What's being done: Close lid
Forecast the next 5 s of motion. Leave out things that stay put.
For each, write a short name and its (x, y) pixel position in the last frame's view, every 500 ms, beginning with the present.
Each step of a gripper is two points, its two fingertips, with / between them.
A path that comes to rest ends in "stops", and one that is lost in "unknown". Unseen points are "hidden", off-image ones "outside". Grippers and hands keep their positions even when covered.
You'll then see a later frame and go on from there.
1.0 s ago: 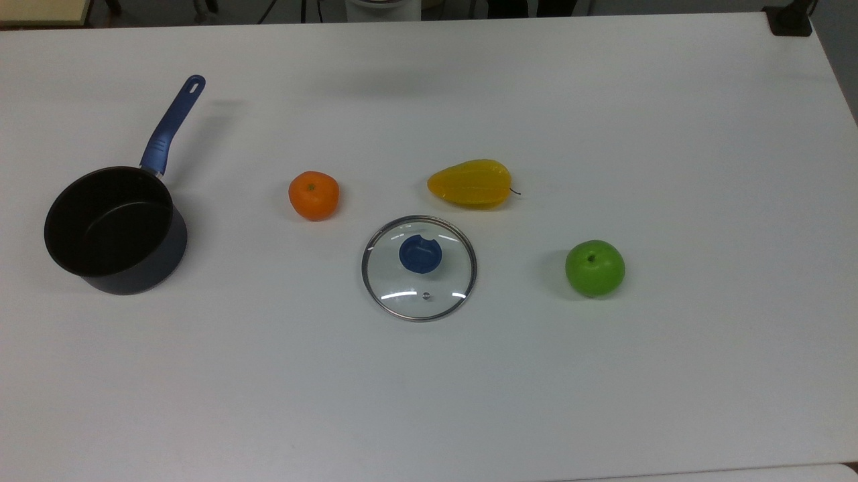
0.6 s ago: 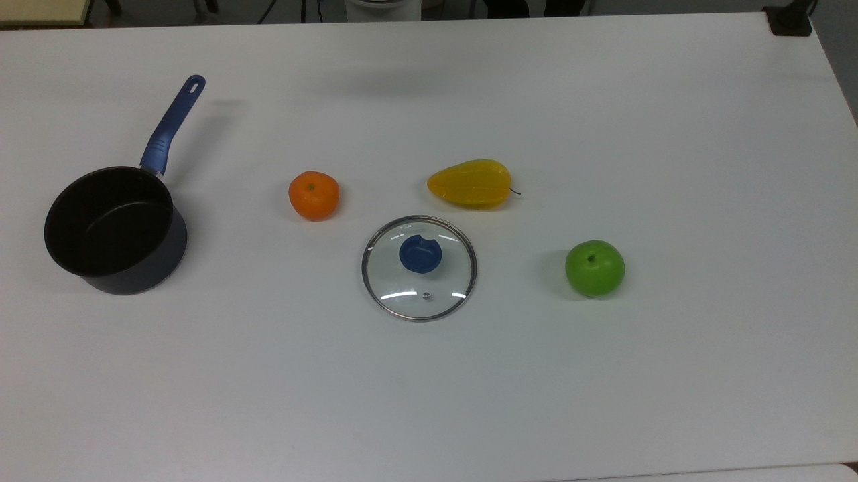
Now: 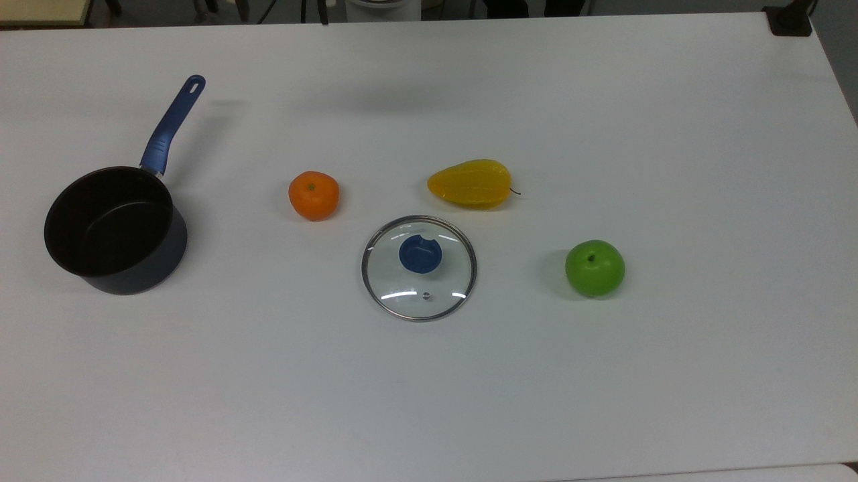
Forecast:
glass lid with blue knob: (420, 268) (420, 268) (420, 268) (420, 268) (420, 268) (419, 268) (410, 264) (370, 246) (263, 219) (150, 192) (110, 194)
gripper: (248, 19)/(321, 22) (310, 96)/(380, 99) (359, 180)/(424, 183) (390, 228)/(450, 231) (387, 246)/(447, 251) (394, 257)/(443, 262) (398, 259)/(439, 263) (362, 236)/(406, 244) (236, 196)/(283, 211) (106, 163)/(149, 182) (75, 173)/(113, 192)

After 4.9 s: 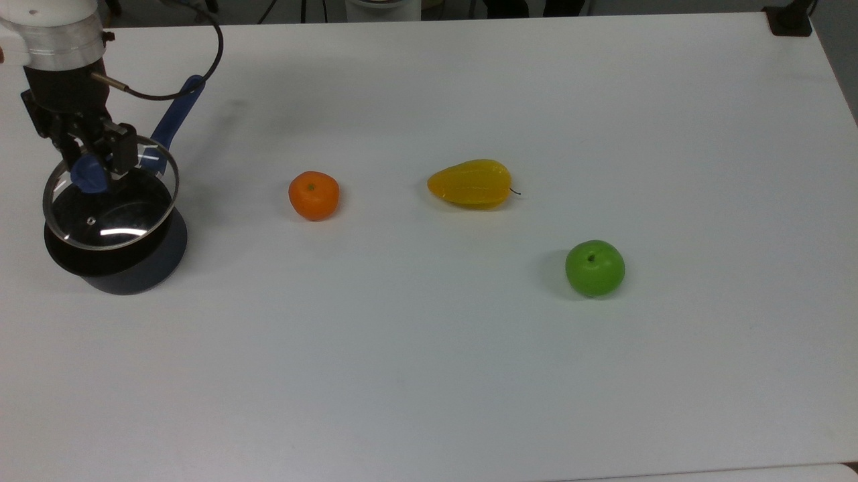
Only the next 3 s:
glass lid with blue knob: (111, 193) (104, 202) (104, 216) stops
gripper: (77, 170)/(115, 189) (72, 180)/(108, 200) (73, 195)/(109, 214) (76, 197)/(111, 216) (72, 194)/(116, 218) (69, 170)/(131, 196) (221, 96)/(295, 108)

